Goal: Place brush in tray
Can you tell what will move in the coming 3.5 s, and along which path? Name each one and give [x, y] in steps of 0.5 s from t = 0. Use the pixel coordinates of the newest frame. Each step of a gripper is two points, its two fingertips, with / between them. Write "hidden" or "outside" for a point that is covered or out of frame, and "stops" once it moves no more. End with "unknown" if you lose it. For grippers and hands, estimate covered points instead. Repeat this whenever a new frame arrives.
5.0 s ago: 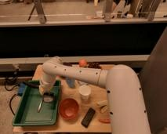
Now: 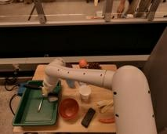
robot's right gripper: [47, 93]/[46, 95] [47, 94]/[46, 95] [48, 93]/[45, 96] [48, 94]/[47, 95] [49, 94]/[47, 95] [49, 94]/[47, 96] [49, 94]/[48, 96] [51, 92]/[47, 99]

